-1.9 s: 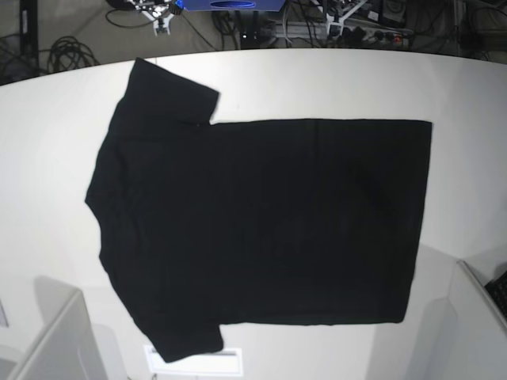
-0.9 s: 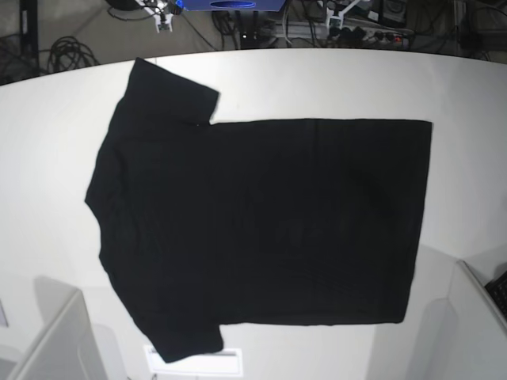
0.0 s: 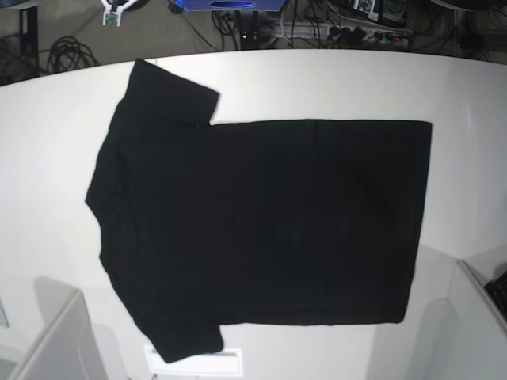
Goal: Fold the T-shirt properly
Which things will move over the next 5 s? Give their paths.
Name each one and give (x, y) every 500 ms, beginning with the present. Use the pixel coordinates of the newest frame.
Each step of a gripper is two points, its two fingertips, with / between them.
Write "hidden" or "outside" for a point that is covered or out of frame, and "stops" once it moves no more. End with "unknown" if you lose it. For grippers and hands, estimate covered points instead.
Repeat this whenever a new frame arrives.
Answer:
black T-shirt: (250, 216) (250, 216) (250, 216) (250, 216) (250, 216) (250, 216) (250, 216) (250, 216) (250, 216) (255, 205) (261, 184)
robot's left gripper: (356, 7)/(356, 7) (354, 24)/(353, 24) (390, 56)/(390, 56) (411, 79)/(411, 79) (437, 83)/(408, 84) (449, 108)/(422, 112) (441, 104)/(418, 110) (433, 132)/(412, 140) (413, 148)/(392, 156) (407, 140)/(406, 140) (411, 104)/(410, 104)
robot's right gripper: (123, 7)/(123, 7) (78, 33)/(78, 33) (102, 92)/(102, 92) (127, 121)/(112, 112) (125, 113)/(111, 103) (146, 106)/(135, 100) (143, 100)/(142, 100) (143, 100)/(142, 100) (143, 100)/(142, 100) (129, 97)/(128, 96) (128, 76)/(128, 76)

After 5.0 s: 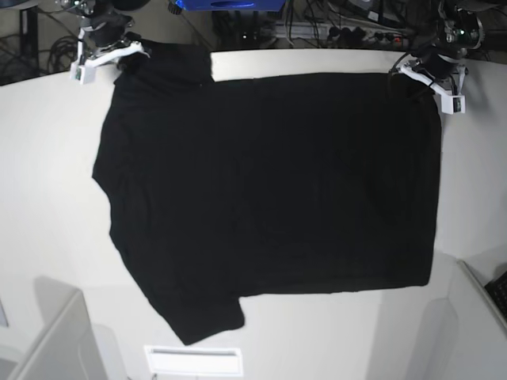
black T-shirt: (261, 184) (263, 188) (266, 197) (269, 213) (272, 222) stops
robot's left gripper: (411, 104)/(410, 104) (418, 123)/(418, 123) (419, 140)/(418, 141) (423, 152)/(422, 153) (421, 165)/(420, 165) (411, 181)/(410, 181) (412, 190)/(411, 190) (412, 187)/(411, 188) (445, 194)/(419, 207) (459, 137)/(432, 148) (452, 114)/(429, 126)
robot's right gripper: (128, 76)/(128, 76) (134, 114)/(134, 113) (147, 154)/(146, 154) (148, 194)/(148, 193) (159, 220)/(158, 220) (159, 234)/(159, 234) (164, 241)/(163, 240) (166, 242)/(166, 242) (126, 240)/(117, 233) (105, 174)/(96, 156) (110, 169)/(102, 150)

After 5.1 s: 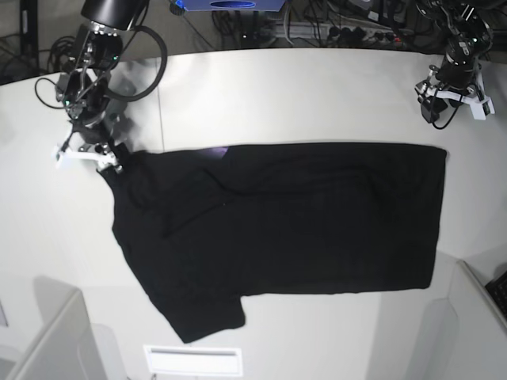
black T-shirt: (272, 225) (272, 225) (272, 225) (272, 225) (269, 206) (273, 190) (270, 165) (273, 154) (272, 149) stops
robot's left gripper: (450, 111)/(428, 123) (446, 128)/(426, 143) (451, 149)/(435, 166) (446, 165)/(438, 175) (447, 153)/(445, 154) (453, 131)/(452, 132) (451, 108)/(449, 109) (452, 93)/(451, 94) (458, 89)/(445, 96) (491, 80)/(472, 94) (501, 114)/(487, 124)
robot's right gripper: (113, 174)/(104, 156) (120, 178)/(111, 161) (129, 181)/(118, 165) (128, 179)/(119, 165) (108, 160)/(108, 159) (111, 144)/(111, 143) (112, 111)/(111, 110) (111, 102)/(110, 101) (112, 96)/(111, 95) (96, 96)/(91, 81) (86, 145)/(80, 131)

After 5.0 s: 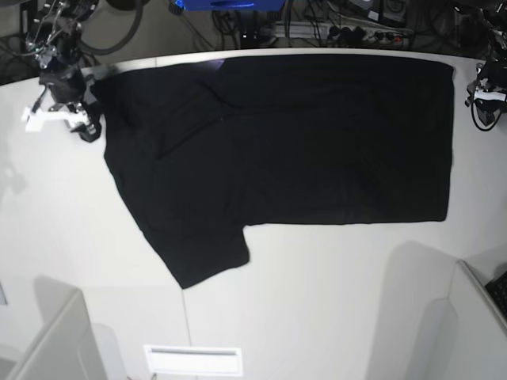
robot's left gripper: (501, 114)/(487, 124) (471, 144)/(470, 144) (475, 152)/(475, 152) (474, 152)/(474, 152) (474, 151)/(474, 151) (471, 149)/(471, 149) (492, 176)/(465, 190) (472, 206)/(440, 220) (453, 215)/(421, 226) (435, 218)/(434, 218) (434, 214)/(433, 214)
robot's right gripper: (86, 145)/(80, 131) (110, 206)/(101, 193) (146, 265)/(130, 256) (164, 264)/(144, 257) (170, 262)/(149, 258) (163, 258)/(157, 256) (160, 256)/(160, 256) (161, 257)/(161, 257) (161, 256)/(160, 256) (161, 256)/(160, 255) (158, 250)/(157, 250)

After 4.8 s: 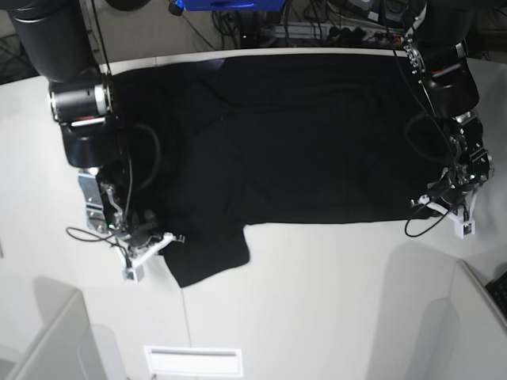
black T-shirt: (272, 149) (271, 149) (271, 148) (272, 144) (274, 136) (273, 127) (272, 120) (271, 114) (271, 109) stops
robot's left gripper: (432, 216)/(431, 217) (435, 226)/(434, 226) (443, 219)/(442, 219) (447, 206)/(446, 206) (448, 197)/(447, 197) (458, 180)/(457, 180) (458, 170)/(457, 170) (457, 158)/(455, 158) (456, 154)/(455, 154) (454, 141)/(453, 141) (451, 125)/(450, 125)
robot's right gripper: (162, 255)/(161, 255) (159, 260)/(158, 260) (155, 253)/(154, 253) (142, 247)/(141, 247) (127, 230)/(127, 230) (108, 218)/(107, 218) (114, 195)/(114, 195) (107, 180)/(107, 179) (104, 153)/(104, 153) (108, 141)/(107, 141) (103, 124)/(102, 124)

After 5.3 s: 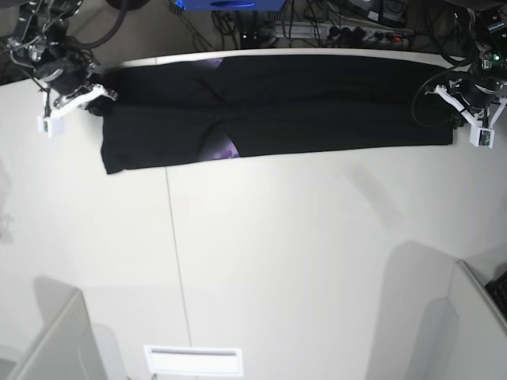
black T-shirt: (269, 107) (268, 106) (268, 106) (265, 137) (263, 161) (263, 161) (263, 161) (265, 161) (286, 161) (275, 162) (265, 162)
robot's left gripper: (451, 125)/(449, 125) (457, 126)/(444, 124) (437, 123)/(436, 123) (429, 124)/(429, 124) (423, 172)/(422, 172) (451, 163)/(447, 164) (444, 155)/(423, 165) (425, 161)/(423, 162) (453, 157)/(450, 158) (422, 170)/(419, 170) (371, 164)/(367, 163)
robot's right gripper: (102, 119)/(102, 118) (109, 114)/(95, 108) (119, 130)/(119, 130) (132, 142)/(132, 142) (118, 189)/(118, 189) (122, 185)/(122, 185) (123, 181)/(122, 181) (124, 173)/(124, 173) (128, 167)/(128, 167) (125, 168)/(125, 168) (128, 157)/(128, 157)

